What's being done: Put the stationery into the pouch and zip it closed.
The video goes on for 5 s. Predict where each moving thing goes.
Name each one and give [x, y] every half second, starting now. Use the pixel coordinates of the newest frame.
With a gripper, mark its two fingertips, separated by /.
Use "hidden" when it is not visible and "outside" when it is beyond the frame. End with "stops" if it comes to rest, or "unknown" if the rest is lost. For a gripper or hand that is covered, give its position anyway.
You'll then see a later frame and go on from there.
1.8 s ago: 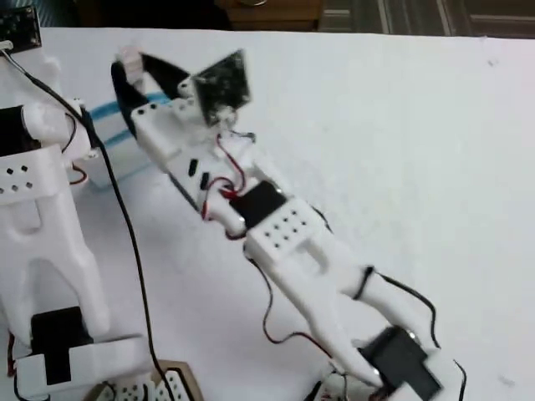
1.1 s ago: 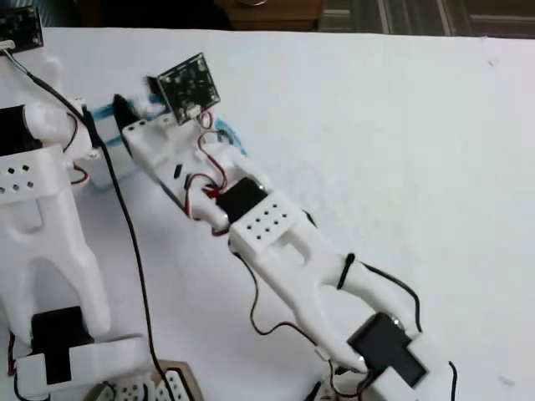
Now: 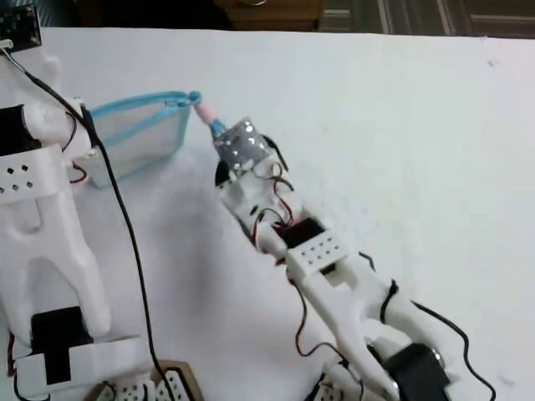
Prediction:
clear pouch with blue zipper: [134, 138] [134, 138] [134, 138] [134, 137] [135, 138] [135, 139] [136, 145] [147, 151] [159, 158] [170, 165] [168, 176]
left gripper: [82, 128]/[79, 117] [82, 128]/[79, 117] [82, 128]/[79, 117] [82, 128]/[79, 117] [82, 128]/[79, 117] [82, 128]/[79, 117] [82, 129]/[79, 118] [101, 121]/[96, 111] [120, 114]/[114, 104] [139, 107]/[131, 97] [122, 153]/[84, 150]
right gripper: [221, 161]/[260, 134] [213, 147]/[250, 123] [231, 122]/[256, 105] [255, 95]/[267, 87] [278, 61]/[288, 56] [278, 98]/[287, 93] [227, 137]/[237, 128] [240, 113]/[250, 103] [252, 88]/[264, 78] [265, 63]/[278, 53] [217, 45]/[229, 34]

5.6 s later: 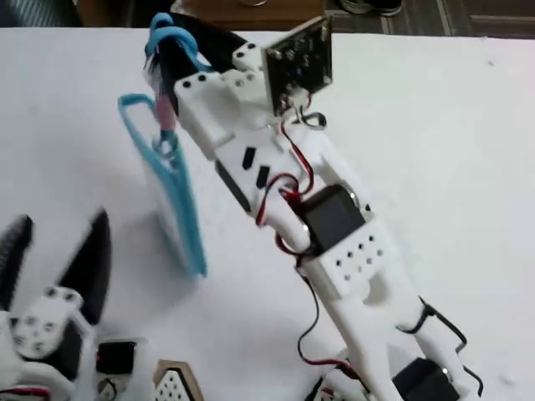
clear pouch with blue zipper: [166, 189] [164, 180] [163, 171] [147, 182] [131, 194] [127, 220] [125, 226] [123, 217] [141, 198] [164, 177] [187, 156]
left gripper: [103, 209]/[27, 215] [155, 200]/[87, 199] [206, 190]/[147, 184] [166, 185]/[125, 183] [126, 180]/[103, 182] [113, 205]/[95, 208] [105, 232]/[87, 234] [99, 229]/[79, 231] [127, 202]/[109, 203] [163, 170]/[147, 170] [198, 138]/[186, 137]
right gripper: [160, 23]/[171, 13] [149, 15]/[162, 7] [139, 7]/[154, 1] [122, 10]/[137, 3] [106, 12]/[120, 4] [135, 3]/[147, 1] [230, 0]/[242, 0] [276, 0]/[287, 0] [277, 47]/[306, 35] [269, 105]/[321, 79] [262, 163]/[336, 123]

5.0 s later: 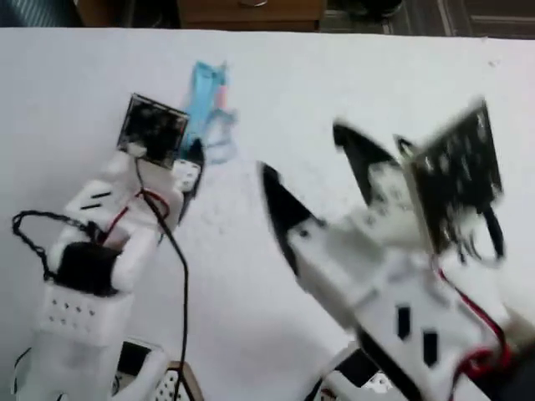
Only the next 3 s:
clear pouch with blue zipper: [187, 156] [203, 184] [204, 237] [205, 253] [200, 261] [195, 269] [190, 277]
left gripper: [198, 138]/[186, 137] [231, 186]/[192, 176] [240, 255]/[209, 231] [186, 235]/[159, 216] [168, 244]/[146, 230] [151, 253]/[133, 244] [134, 261]/[120, 258]
right gripper: [262, 163]/[336, 123] [350, 220]/[359, 217] [343, 234]/[350, 232] [341, 231]/[349, 229] [338, 246]/[346, 243] [334, 260]/[342, 257] [331, 274]/[339, 271]

